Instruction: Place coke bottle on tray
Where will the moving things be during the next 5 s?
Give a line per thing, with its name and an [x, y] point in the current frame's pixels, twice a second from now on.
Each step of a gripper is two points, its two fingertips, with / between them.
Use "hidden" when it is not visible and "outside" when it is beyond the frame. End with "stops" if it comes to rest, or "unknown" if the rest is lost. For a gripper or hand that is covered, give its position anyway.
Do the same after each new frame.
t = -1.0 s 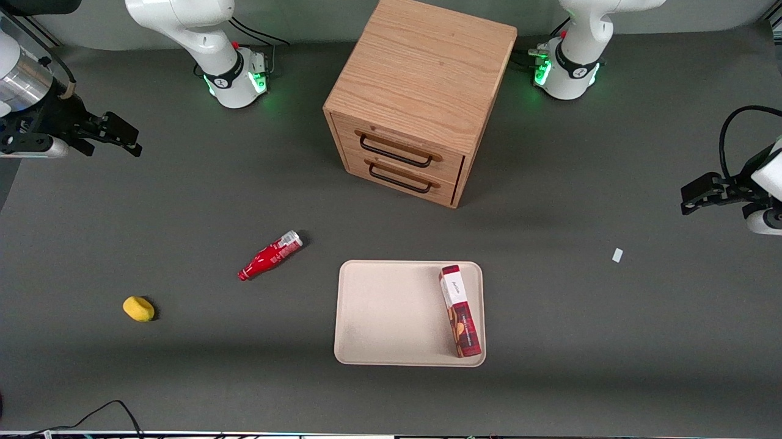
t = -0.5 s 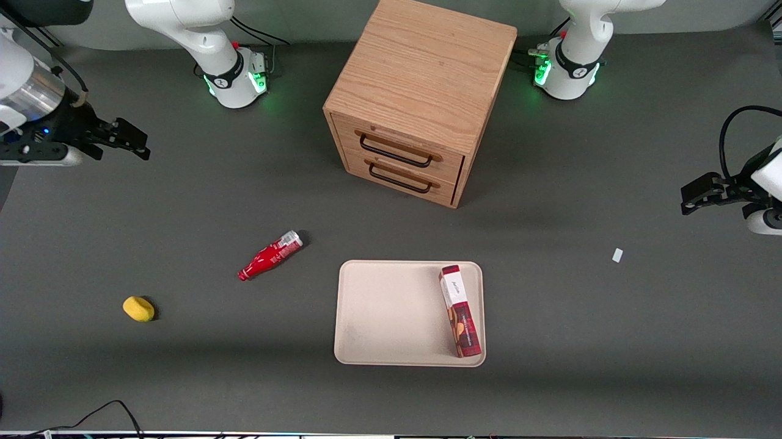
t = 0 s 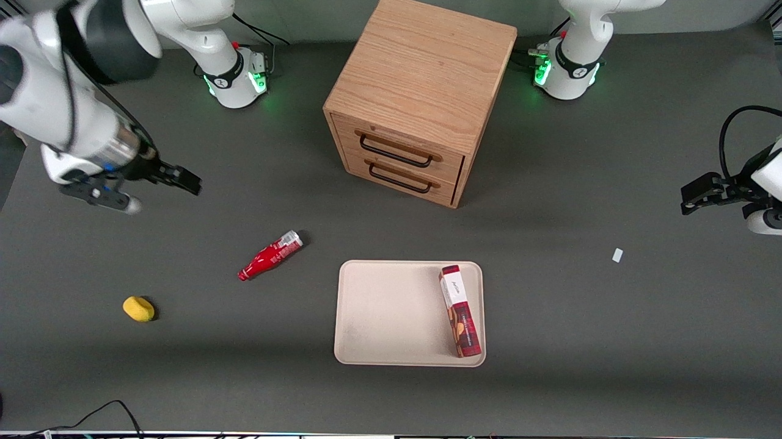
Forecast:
red coke bottle: [271, 255] [271, 255] [271, 255] [271, 256] [271, 258] [256, 270] [270, 287] [324, 304] [346, 313] [355, 315] [356, 316]
gripper: [162, 181]/[199, 192] [232, 218]/[257, 240] [257, 239]/[277, 261] [265, 245]/[282, 265] [269, 251]/[280, 264] [248, 261]/[263, 272] [261, 280]/[283, 285] [319, 309]/[340, 306] [346, 309]/[366, 306] [348, 313]/[367, 310] [339, 315]/[371, 310]

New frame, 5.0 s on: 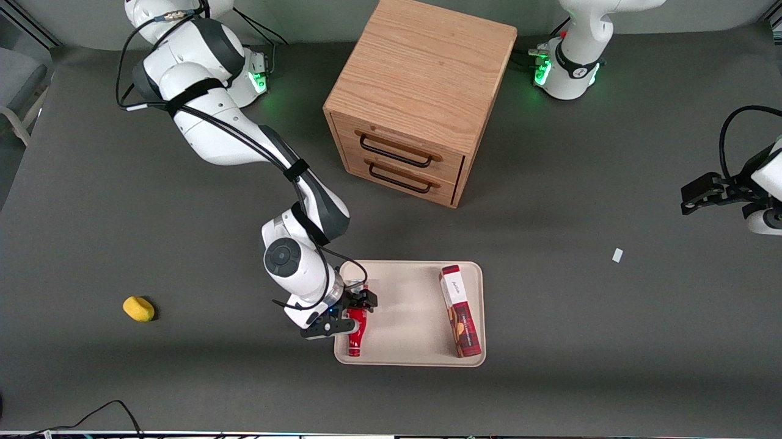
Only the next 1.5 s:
gripper: [339, 315]/[371, 310] [314, 319]/[348, 315] [221, 283]/[258, 285] [137, 231]/[179, 233]

